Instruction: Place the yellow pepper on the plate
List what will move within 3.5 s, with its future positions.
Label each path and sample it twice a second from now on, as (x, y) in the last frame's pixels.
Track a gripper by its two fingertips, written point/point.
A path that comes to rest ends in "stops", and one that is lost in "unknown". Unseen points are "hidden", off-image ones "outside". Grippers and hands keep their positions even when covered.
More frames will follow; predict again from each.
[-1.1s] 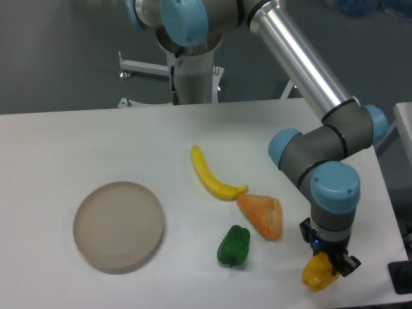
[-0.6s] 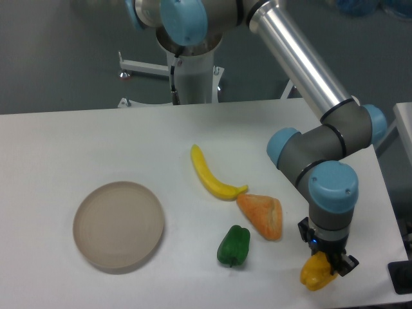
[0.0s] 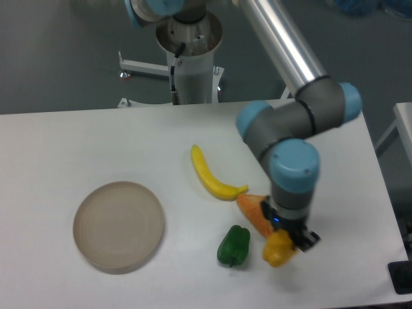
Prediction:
yellow pepper: (279, 248) (199, 218) (137, 212) (125, 215) (116, 217) stops
gripper: (295, 246)/(281, 233) (212, 210)/(197, 201) (148, 205)/(133, 197) (126, 209)/(113, 200) (125, 211)/(112, 203) (129, 214)/(106, 200) (145, 215)/(115, 199) (220, 219)/(188, 200)

